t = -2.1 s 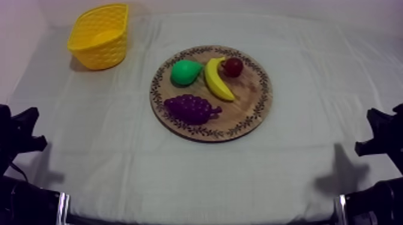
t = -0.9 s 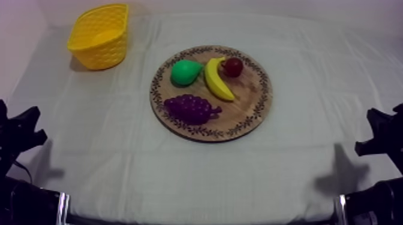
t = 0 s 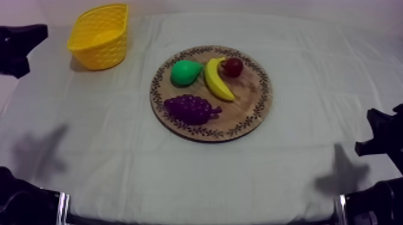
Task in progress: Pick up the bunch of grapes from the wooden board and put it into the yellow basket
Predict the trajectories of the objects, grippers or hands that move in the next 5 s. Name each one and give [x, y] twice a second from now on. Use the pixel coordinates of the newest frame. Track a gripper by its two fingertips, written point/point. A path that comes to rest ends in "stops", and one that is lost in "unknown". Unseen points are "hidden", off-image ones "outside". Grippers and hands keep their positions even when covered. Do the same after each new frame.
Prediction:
robot's left gripper: [46, 40]/[46, 40] [101, 28]/[101, 28] [161, 33]/[161, 33] [191, 61]/[191, 61] [175, 71]/[175, 71] [161, 57]/[169, 97] [161, 66]/[169, 110] [177, 86]/[182, 127] [187, 94]/[192, 131] [187, 96]/[192, 128] [188, 99]/[192, 123]

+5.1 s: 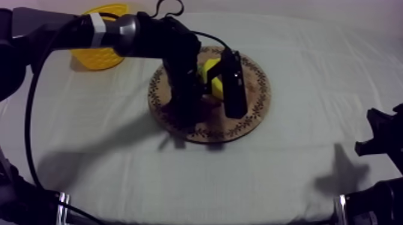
purple bunch of grapes: [189, 109] [187, 125] [172, 107] [139, 40] [92, 27] [75, 24] [87, 12] [103, 28] [105, 39] stops
robot's left gripper: [187, 99]/[191, 123] [185, 106]/[190, 133] [172, 108]/[178, 144] [131, 35]/[147, 59] [73, 35]/[93, 44] [66, 24]/[86, 27] [80, 11]/[99, 13] [97, 31]/[114, 33] [96, 38]/[115, 39] [89, 32]/[117, 34] [76, 31]/[104, 32]

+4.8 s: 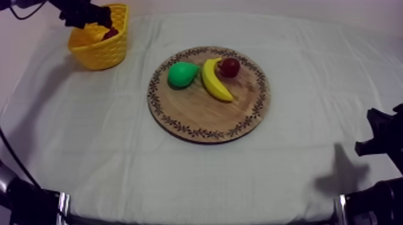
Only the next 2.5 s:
robot's left gripper: [84, 30]/[113, 31] [62, 38]/[84, 37] [46, 69]/[48, 69] [47, 115]/[47, 115] [45, 123]/[45, 123] [40, 113]/[40, 113]

